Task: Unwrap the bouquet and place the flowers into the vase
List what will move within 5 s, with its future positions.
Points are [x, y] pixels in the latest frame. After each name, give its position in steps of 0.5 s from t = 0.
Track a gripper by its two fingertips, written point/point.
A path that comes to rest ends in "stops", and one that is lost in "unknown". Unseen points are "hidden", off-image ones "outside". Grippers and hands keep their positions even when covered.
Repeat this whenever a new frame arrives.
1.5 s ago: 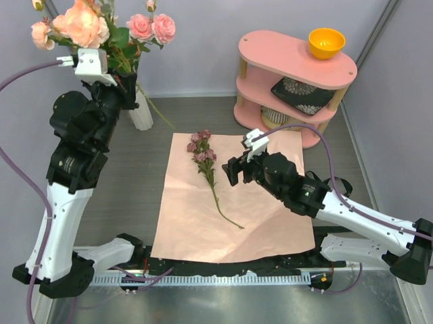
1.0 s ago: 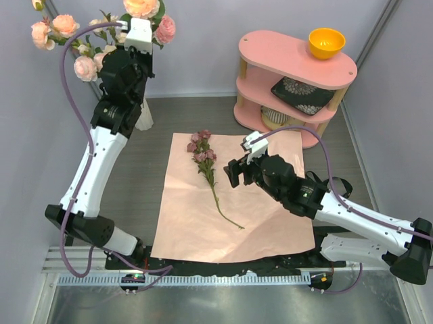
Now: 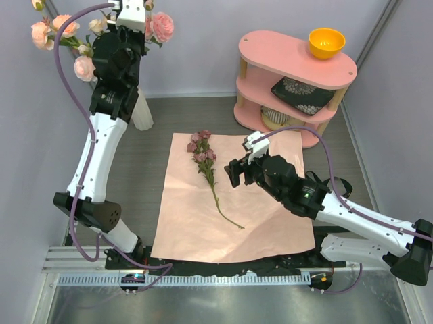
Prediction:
peach rose stem: [135, 18] [137, 22] [139, 26] [139, 32] [126, 36] [123, 40] [126, 43] stops
mauve rose stem: [210, 173] [210, 173] [210, 173] [210, 173] [210, 173] [210, 173] [210, 173] [210, 173] [210, 173] [210, 172] [223, 161]
robot's left gripper: [131, 21]/[131, 21] [130, 23]/[131, 23] [133, 25]/[134, 26] [136, 47]/[137, 47] [126, 55]/[127, 55] [125, 63]/[125, 63] [119, 79]/[136, 75] [117, 81]/[142, 73] [122, 106]/[147, 101] [136, 126]/[158, 126] [167, 133]/[179, 134]
robot's right gripper: [225, 167]/[245, 155] [225, 167]/[245, 155] [225, 167]/[245, 155] [225, 167]/[245, 155] [224, 170]/[243, 158] [221, 174]/[239, 162] [219, 176]/[237, 164] [213, 181]/[231, 169] [203, 186]/[216, 179] [209, 183]/[209, 183] [222, 151]/[222, 151]

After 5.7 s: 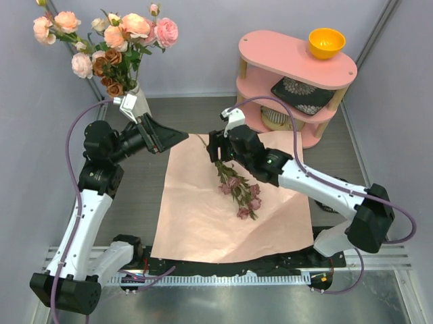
mauve rose stem: [230, 179] [227, 179] [225, 178] [225, 179] [216, 190] [214, 192] [212, 195] [210, 194] [204, 177] [191, 139] [189, 123]
robot's left gripper: [181, 134]/[187, 133] [179, 138]/[187, 138] [172, 143]/[184, 142] [155, 140]/[171, 136] [169, 134]/[183, 135] [206, 186]/[216, 189] [209, 191]/[214, 192] [213, 192]/[216, 193] [212, 186]/[212, 186] [187, 144]/[187, 144] [191, 136]/[192, 136]
robot's right gripper: [209, 148]/[226, 143] [213, 171]/[231, 162] [224, 176]/[234, 170] [227, 171]/[229, 169] [224, 189]/[224, 187] [220, 190]/[220, 188] [219, 190]/[220, 189] [219, 190]/[220, 188] [220, 190]/[228, 173] [204, 172]/[225, 153] [180, 190]/[193, 174]

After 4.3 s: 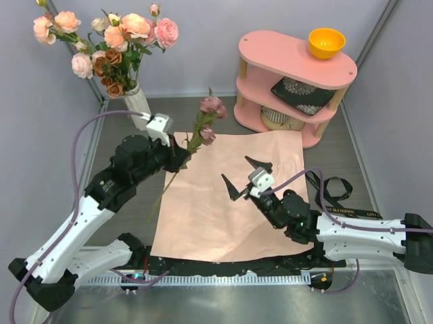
mauve rose stem: [192, 144] [189, 128] [187, 112] [183, 108] [179, 107] [174, 107] [132, 69] [98, 42] [82, 40] [74, 39] [78, 40]
robot's left gripper: [190, 152]/[190, 152] [194, 140]/[194, 140] [187, 132]/[187, 132] [184, 134]/[194, 136] [189, 133]/[198, 133] [192, 131]/[193, 131] [124, 63]/[124, 63] [110, 52]/[111, 52] [91, 42]/[92, 42] [97, 43]/[98, 43] [103, 49]/[103, 49]
robot's right gripper: [222, 174]/[244, 157] [177, 191]/[189, 172] [188, 182]/[193, 177] [199, 175]/[199, 175] [199, 182]/[199, 181] [197, 187]/[204, 176] [213, 166]/[232, 154] [221, 168]/[241, 156] stops

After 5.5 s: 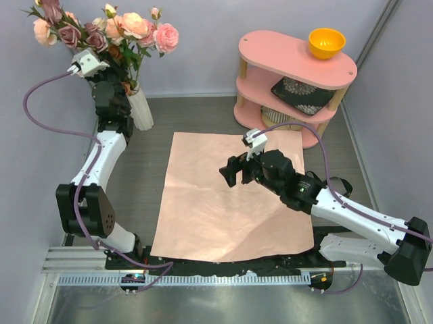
mauve rose stem: [83, 40] [88, 41] [90, 44] [88, 47] [87, 51] [92, 52] [95, 64] [94, 68] [100, 72] [106, 75] [107, 76]
robot's left gripper: [104, 53]/[105, 52] [110, 53]/[111, 52] [111, 57]/[116, 55] [104, 71]/[124, 60] [112, 67]/[118, 65] [120, 67]/[120, 67] [119, 80]/[132, 77] [119, 94]/[141, 85] [119, 107]/[142, 97] [118, 108]/[143, 100] [113, 109]/[138, 102]
robot's right gripper: [221, 170]/[240, 158] [220, 170]/[239, 159] [219, 171]/[238, 160] [218, 172]/[236, 161] [217, 172]/[236, 161] [217, 173]/[235, 162] [217, 173]/[235, 163] [216, 173]/[234, 163] stops

